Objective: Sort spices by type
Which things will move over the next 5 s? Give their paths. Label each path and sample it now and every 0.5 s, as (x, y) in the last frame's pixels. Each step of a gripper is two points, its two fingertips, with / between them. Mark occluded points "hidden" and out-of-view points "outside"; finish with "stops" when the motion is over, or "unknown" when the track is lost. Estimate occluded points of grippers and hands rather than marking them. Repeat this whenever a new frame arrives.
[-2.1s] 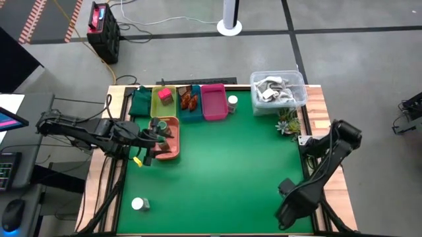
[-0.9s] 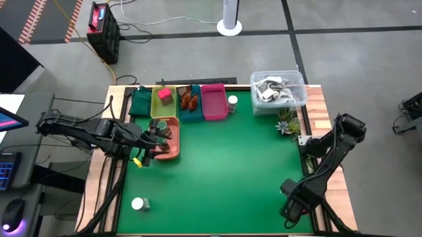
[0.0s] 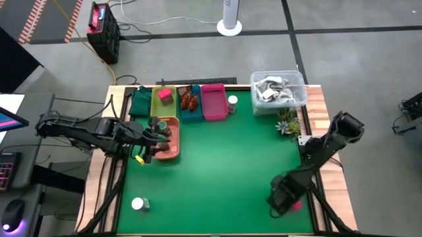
spice jar with pink square lid: (295, 206) (268, 174) (252, 145) (241, 141) (234, 138) stops
robot's left gripper: (171, 137)/(169, 149) (172, 131)/(171, 142) (176, 130)/(176, 140) (177, 130)/(176, 140) (177, 130)/(176, 141) (179, 127)/(178, 138) (195, 123)/(194, 134) (202, 123)/(201, 133) (212, 119)/(211, 130) (229, 121)/(226, 131) (225, 126)/(223, 136)
robot's right gripper: (289, 206)/(297, 199) (262, 173)/(268, 168) (246, 148)/(251, 141) (229, 141)/(233, 131) (228, 134)/(233, 123) (231, 137)/(237, 126) (233, 138)/(241, 129) (245, 140)/(254, 131) (247, 140)/(256, 133) (248, 134)/(258, 128) (240, 131)/(247, 124)

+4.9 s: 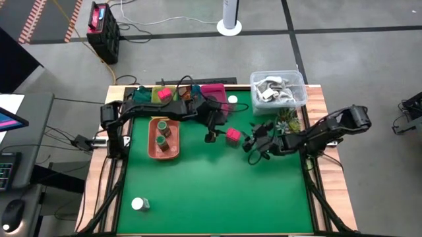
spice jar with pink square lid: (232, 137) (229, 140) (226, 142) (226, 142) (215, 143) (208, 144) (207, 144) (207, 144) (206, 143) (206, 138) (194, 125)
robot's left gripper: (228, 123)/(226, 133) (223, 133)/(220, 143) (221, 134)/(217, 144) (218, 132)/(217, 142) (208, 135)/(208, 145) (206, 136)/(208, 146) (205, 134)/(209, 149) (206, 132)/(210, 146) (204, 134)/(207, 146) (205, 133)/(206, 142) (191, 108)/(194, 117)
robot's right gripper: (242, 131)/(250, 124) (236, 135)/(242, 127) (233, 152)/(234, 141) (231, 144)/(236, 135) (213, 150)/(218, 140) (216, 149)/(222, 139) (218, 153)/(223, 143) (222, 150)/(228, 140) stops

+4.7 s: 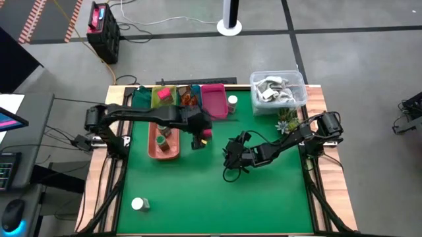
spice jar with pink square lid: (206, 135) (186, 119) (166, 103) stops
robot's left gripper: (205, 127)/(206, 136) (178, 99)/(182, 108) (164, 92)/(169, 100) (165, 97)/(169, 105) (166, 96)/(170, 104) (167, 90)/(173, 100) (165, 129)/(164, 141) (155, 169)/(150, 183) (142, 187)/(136, 201) (142, 199)/(134, 214) (144, 194)/(135, 209)
robot's right gripper: (223, 149)/(229, 139) (223, 149)/(229, 139) (223, 149)/(229, 140) (222, 149)/(228, 140) (222, 150)/(228, 140) (222, 149)/(228, 140) (225, 144)/(232, 135) (222, 133)/(231, 125) (218, 134)/(227, 125) (218, 141)/(227, 132) (219, 144)/(227, 136)

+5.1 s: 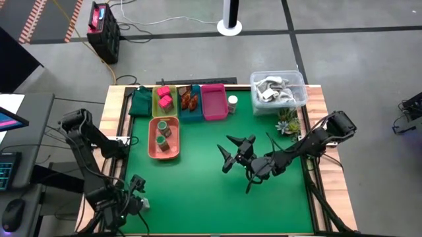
spice jar with white cap: (140, 204) (142, 204) (148, 198) (159, 185) (178, 160) (197, 134) (211, 110) (209, 93) (208, 84) (210, 84) (206, 92)
robot's left gripper: (144, 193)/(134, 208) (145, 198)/(136, 211) (149, 196)/(143, 205) (160, 184)/(156, 192) (187, 169)/(184, 178) (204, 126)/(206, 135) (208, 106)/(211, 114) (201, 87)/(205, 95) (205, 80)/(209, 87) (206, 75)/(211, 82) (204, 87)/(208, 93)
robot's right gripper: (219, 144)/(227, 136) (219, 144)/(227, 136) (219, 144)/(227, 136) (219, 148)/(228, 139) (224, 156)/(233, 146) (225, 157)/(233, 148) (221, 160)/(228, 151) (220, 151)/(226, 141) (229, 142)/(234, 133) stops

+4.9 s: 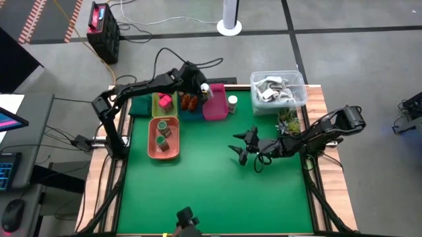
spice jar with white cap: (206, 91) (207, 94) (207, 98) (208, 101) (208, 101) (208, 101) (208, 101) (208, 101) (208, 101) (208, 101) hidden
spice jar with white cap: (232, 104) (232, 104) (232, 104) (232, 104) (232, 104) (232, 104) (232, 104) (232, 105) (232, 104) (230, 99) (222, 103)
robot's left gripper: (204, 85)/(208, 92) (207, 94)/(209, 101) (207, 92)/(211, 102) (216, 86)/(219, 98) (231, 88)/(233, 100) (234, 89)/(238, 100) (235, 94)/(240, 102) (234, 98)/(237, 107) (235, 99)/(237, 106) (234, 91)/(235, 99) (222, 96)/(224, 104)

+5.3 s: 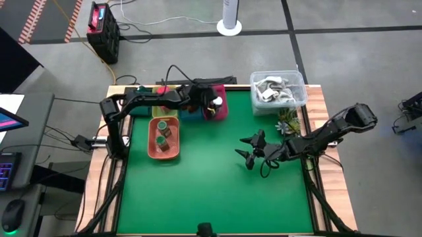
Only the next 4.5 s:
robot's left gripper: (220, 97)/(222, 104) (219, 97)/(222, 106) (230, 85)/(232, 96) (231, 101)/(232, 110) (216, 113)/(216, 122) (190, 142)/(189, 152) (175, 148)/(175, 157) (170, 156)/(169, 164) (168, 159)/(167, 168) (162, 169)/(161, 177)
robot's right gripper: (235, 150)/(240, 140) (235, 149)/(240, 140) (238, 149)/(242, 139) (244, 131)/(249, 121) (252, 123)/(257, 112) (261, 112)/(266, 103) (257, 131)/(257, 123) (271, 136)/(268, 126) (271, 141)/(267, 131) (266, 149)/(263, 140)

